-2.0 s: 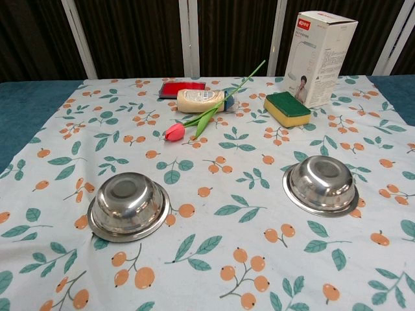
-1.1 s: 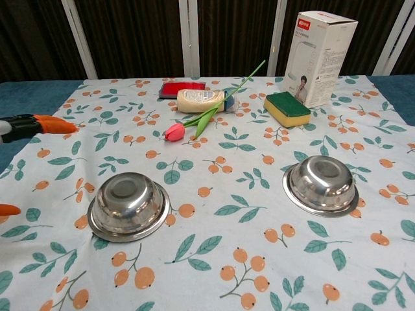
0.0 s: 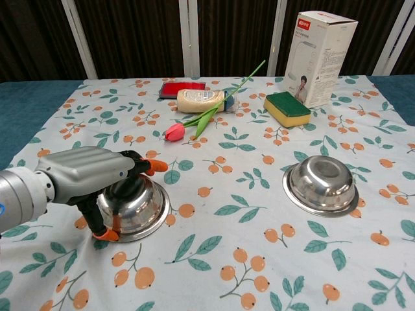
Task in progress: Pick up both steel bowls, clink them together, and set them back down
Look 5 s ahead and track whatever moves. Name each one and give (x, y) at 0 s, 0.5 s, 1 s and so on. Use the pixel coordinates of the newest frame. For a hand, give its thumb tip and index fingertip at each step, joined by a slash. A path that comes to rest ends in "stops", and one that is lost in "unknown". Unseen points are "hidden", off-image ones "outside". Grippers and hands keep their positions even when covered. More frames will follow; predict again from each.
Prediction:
steel bowl: (128, 207) (131, 208) (133, 171) (87, 106) (59, 78) (52, 80) (39, 76) (31, 78) (45, 83) (80, 85) (127, 62)
steel bowl: (321, 185) (321, 185) (321, 185) (321, 185) (321, 185) (321, 185) (320, 185) (317, 183) (319, 175) (330, 124) (348, 58)
left robot hand: (117, 238)/(167, 167) (124, 237)/(162, 183) (123, 203)/(161, 143) (80, 141)/(117, 72) (54, 113)/(91, 41) (47, 115)/(83, 43) (36, 108)/(69, 40) (29, 110)/(62, 43) (42, 116)/(75, 47) (76, 120)/(106, 43) (126, 105)/(149, 11)
right robot hand: outside outside outside (414, 198)/(364, 133) (390, 203)/(340, 141) (358, 209)/(312, 152) (339, 208)/(292, 154) (332, 209)/(289, 156) (335, 200)/(292, 145) (340, 151)/(312, 91) (351, 66)/(353, 29)

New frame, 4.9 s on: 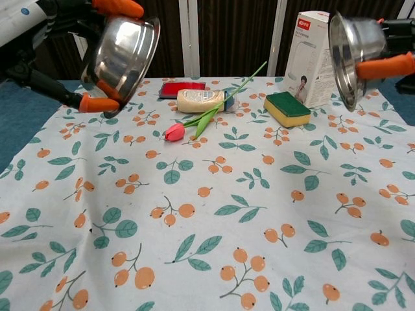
steel bowl: (121, 64) (155, 55) (174, 48) (194, 50) (196, 49) (167, 39) (181, 41) (194, 45) (189, 50) (140, 60) (105, 111)
steel bowl: (356, 58) (316, 57) (273, 67) (240, 74) (232, 72) (263, 57) (249, 55) (233, 58) (245, 63) (316, 71) (353, 119)
left robot hand: (119, 106)/(142, 13) (153, 103)/(175, 2) (173, 100)/(194, 0) (190, 106)/(215, 0) (194, 103)/(218, 0) (170, 91)/(188, 0) (181, 94)/(202, 0) (192, 97)/(216, 0) (186, 100)/(212, 0) (135, 107)/(166, 3) (97, 149)/(134, 66)
right robot hand: (358, 70)/(360, 27) (325, 51)/(325, 37) (276, 58)/(282, 49) (241, 67)/(249, 54) (237, 64)/(242, 52) (273, 42)/(271, 38) (261, 35)/(258, 36) (245, 36)/(243, 38) (253, 49)/(251, 41) (324, 91)/(301, 37) (375, 146)/(322, 87)

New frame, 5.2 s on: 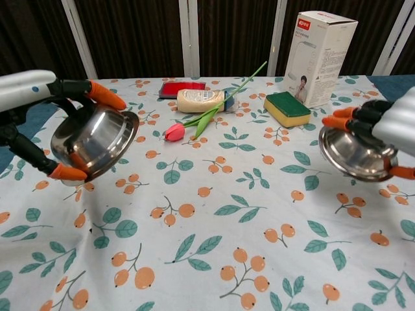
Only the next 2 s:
steel bowl: (95, 143) (88, 185) (97, 192) (108, 194) (111, 197)
steel bowl: (359, 148) (352, 193) (333, 197) (336, 201) (336, 201)
left robot hand: (86, 176)/(124, 107) (78, 213)/(117, 157) (88, 220)/(130, 144) (95, 213)/(136, 130) (37, 203)/(65, 117)
right robot hand: (390, 171)/(323, 121) (383, 214)/(316, 159) (375, 225)/(318, 161) (374, 219)/(322, 142) outside

